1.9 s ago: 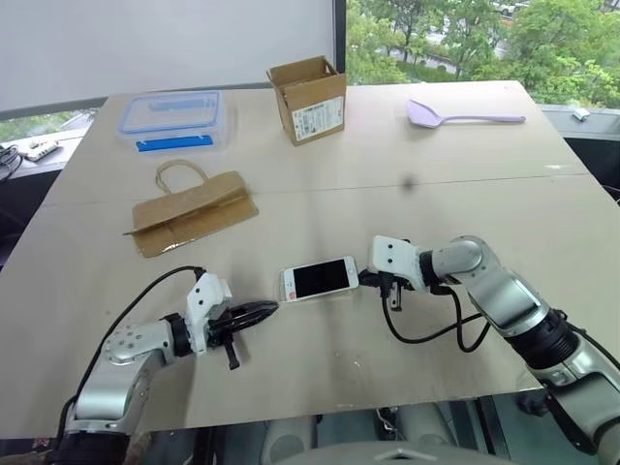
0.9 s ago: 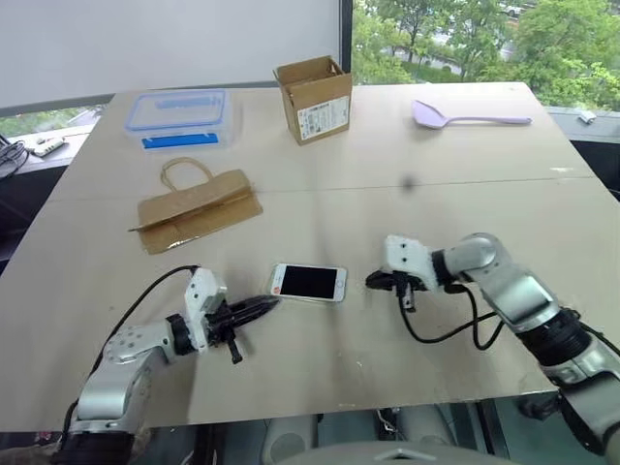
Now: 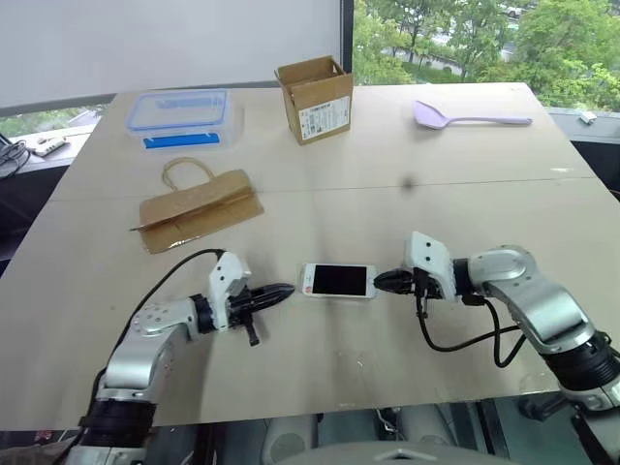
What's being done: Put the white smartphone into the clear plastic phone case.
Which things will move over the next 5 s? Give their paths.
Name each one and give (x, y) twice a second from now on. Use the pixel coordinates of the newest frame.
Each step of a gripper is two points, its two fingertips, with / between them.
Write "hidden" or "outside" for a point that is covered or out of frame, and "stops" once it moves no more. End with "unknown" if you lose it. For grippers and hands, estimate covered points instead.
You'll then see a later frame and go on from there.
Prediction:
right gripper: (374, 280)/(374, 284) (349, 273)/(349, 277) (319, 271)/(319, 275) (348, 248)/(348, 252) (380, 260)/(380, 264) (384, 272)/(384, 276) (377, 276)/(377, 279) (368, 273)/(368, 276) (370, 275)/(370, 279) (376, 279)/(376, 283) (382, 284)/(382, 287)

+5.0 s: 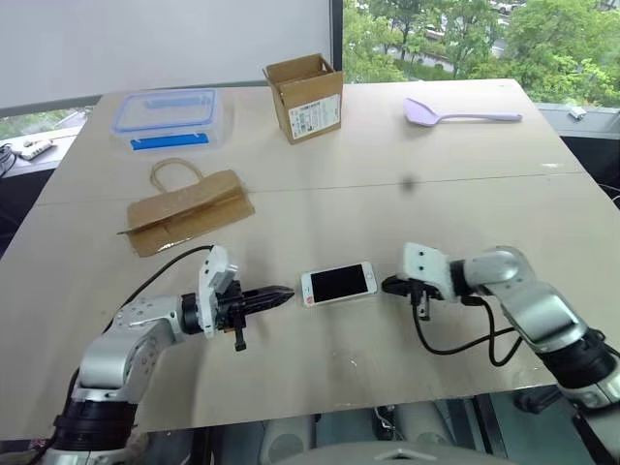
left gripper: (294, 290)/(294, 294) (314, 281)/(314, 284) (328, 279)/(328, 282) (327, 282)/(327, 285) (324, 287)/(324, 290) (319, 283)/(319, 286) (298, 272)/(298, 275) (299, 285)/(299, 288) (300, 289)/(300, 292) stops
right gripper: (382, 284)/(382, 287) (380, 271)/(380, 275) (367, 268)/(367, 272) (354, 271)/(354, 275) (351, 278)/(351, 282) (357, 272)/(357, 276) (376, 253)/(376, 257) (378, 272)/(378, 276) (377, 278)/(377, 282) (373, 276)/(373, 280) (369, 276)/(369, 279)

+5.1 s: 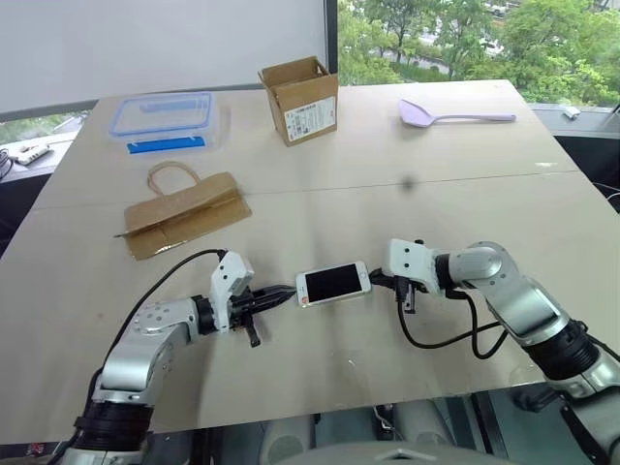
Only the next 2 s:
left gripper: (295, 289)/(295, 292) (311, 284)/(311, 287) (314, 283)/(314, 286) (313, 292)/(313, 294) (314, 281)/(314, 285)
right gripper: (368, 276)/(368, 279) (370, 267)/(370, 270) (352, 274)/(352, 278) (351, 280)/(351, 284) (346, 275)/(346, 279)

